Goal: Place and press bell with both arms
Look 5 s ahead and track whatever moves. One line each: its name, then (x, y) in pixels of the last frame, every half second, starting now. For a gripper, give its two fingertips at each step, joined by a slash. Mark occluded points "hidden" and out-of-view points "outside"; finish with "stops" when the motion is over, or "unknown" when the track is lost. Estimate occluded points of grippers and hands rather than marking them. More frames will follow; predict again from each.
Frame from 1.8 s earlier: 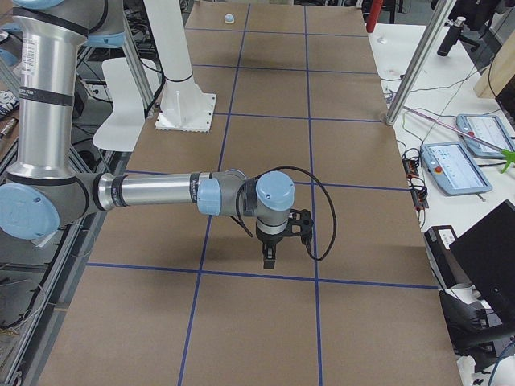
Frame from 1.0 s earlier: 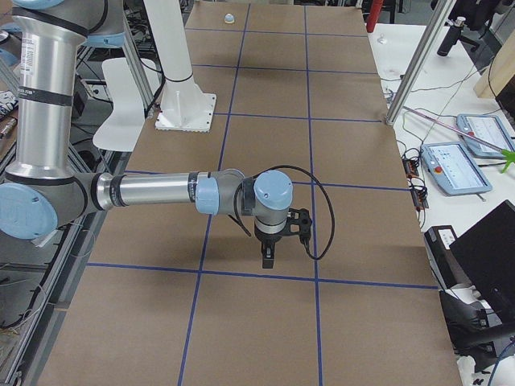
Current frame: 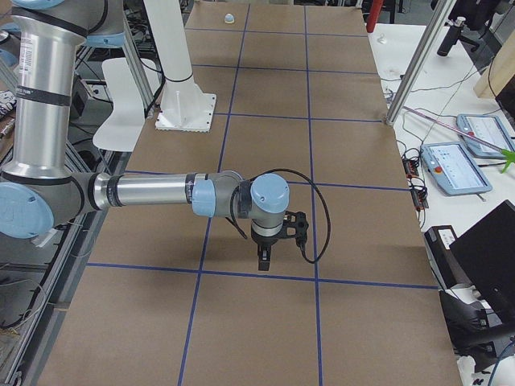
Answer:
robot's left gripper: outside outside/(258, 1) (240, 1)/(252, 11) outside/(248, 5) (232, 4)/(245, 8) (229, 11)/(242, 13) (230, 14)/(242, 16) (228, 16)/(241, 18) stops

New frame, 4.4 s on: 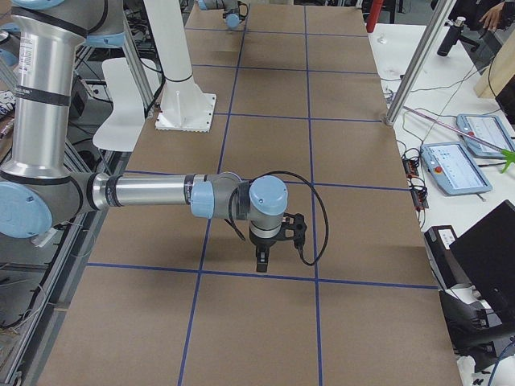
robot's left gripper: (227, 16)/(239, 18) (226, 16)/(238, 17) (224, 17)/(236, 19) (223, 18)/(236, 19) (224, 18)/(232, 19) (224, 6)/(232, 7) outside outside/(232, 1) (249, 11)/(257, 16) (281, 15)/(288, 22) (310, 32)/(315, 40)

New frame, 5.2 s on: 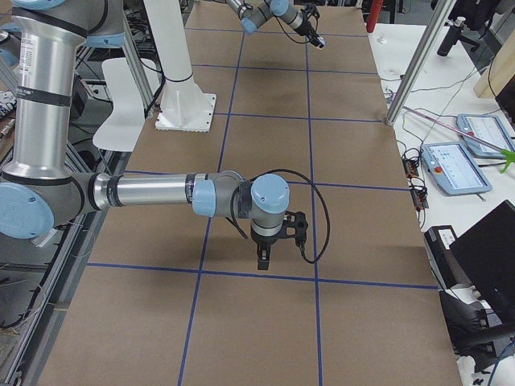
small blue and white bell: (319, 43) (317, 65) (314, 86) (310, 98) (307, 110) (307, 113) (309, 114) (309, 114) (308, 116) stops
robot's left gripper: (319, 40)/(322, 47) (328, 61)/(327, 67) (317, 85)/(314, 91) (310, 105)/(307, 112) (310, 109)/(307, 117) (311, 110)/(308, 118) (314, 110)/(311, 118) (314, 110)/(311, 118) (314, 106)/(310, 117) (331, 93)/(327, 105) (342, 76)/(339, 86)
robot's right gripper: (263, 236)/(263, 264) (263, 236)/(262, 264) (267, 232)/(267, 260) (272, 227)/(272, 255) (272, 226)/(273, 254) (273, 224)/(274, 252) (273, 223)/(274, 251) (273, 223)/(274, 250) (274, 219)/(275, 247) (285, 204)/(288, 231) (312, 154)/(315, 177)

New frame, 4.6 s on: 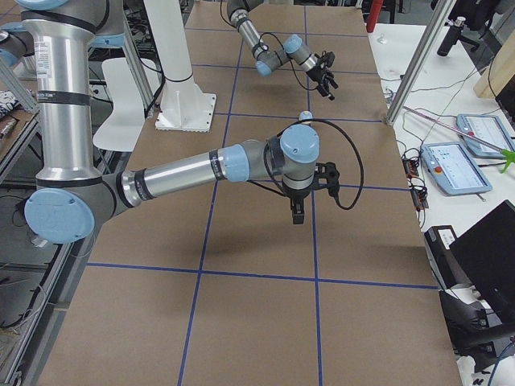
robot's left gripper: (336, 89)/(333, 99) (343, 69)/(340, 80) (339, 49)/(334, 59) (326, 31)/(321, 40) (322, 27)/(316, 36) stops
robot's right gripper: (293, 194)/(296, 220) (317, 139)/(317, 160) (311, 109)/(308, 119) (306, 101)/(306, 101) (310, 98)/(310, 98) (311, 103)/(311, 103) (309, 109)/(309, 109) stops

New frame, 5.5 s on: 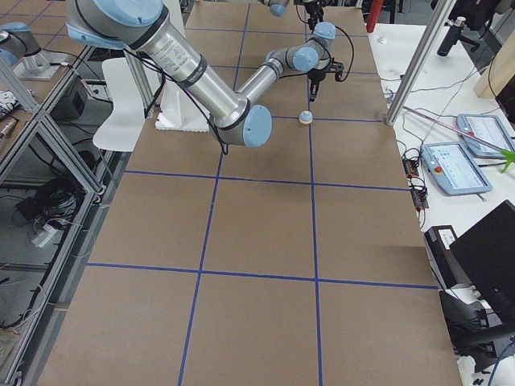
robot's left gripper: (321, 25)/(316, 35) (320, 14)/(314, 23) outside/(308, 4) outside outside stops
robot's right gripper: (312, 101)/(312, 102) (313, 121)/(314, 134) (312, 173)/(320, 190) (287, 232)/(297, 257) (273, 255)/(278, 283) (273, 249)/(276, 278) (276, 245)/(276, 274) stops

